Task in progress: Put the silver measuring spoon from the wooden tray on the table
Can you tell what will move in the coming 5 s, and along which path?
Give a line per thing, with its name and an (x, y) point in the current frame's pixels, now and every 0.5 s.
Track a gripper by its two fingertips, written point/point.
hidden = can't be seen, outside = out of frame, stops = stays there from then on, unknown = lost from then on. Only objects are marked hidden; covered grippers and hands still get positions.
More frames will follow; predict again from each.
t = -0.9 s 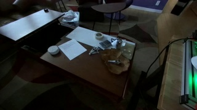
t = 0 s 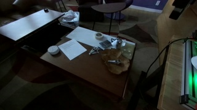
gripper: (187, 3)/(172, 17) (178, 3)/(164, 15) (158, 22)/(146, 31) (154, 37)/(144, 46) (154, 43)/(144, 53) (141, 48)/(131, 55) (134, 55)/(127, 61) (131, 59)/(124, 65) (123, 58)/(118, 65) (119, 58)/(115, 64) (120, 59)/(116, 65)

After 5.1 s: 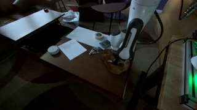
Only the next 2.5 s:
silver measuring spoon: (115, 62) (112, 60) (110, 59) (103, 60) (101, 61) (96, 66)
gripper: (120, 60)/(116, 65) (119, 61)/(117, 65) (116, 59)/(113, 63) (109, 62)/(105, 66) (107, 62)/(103, 66) (101, 66)/(96, 70)

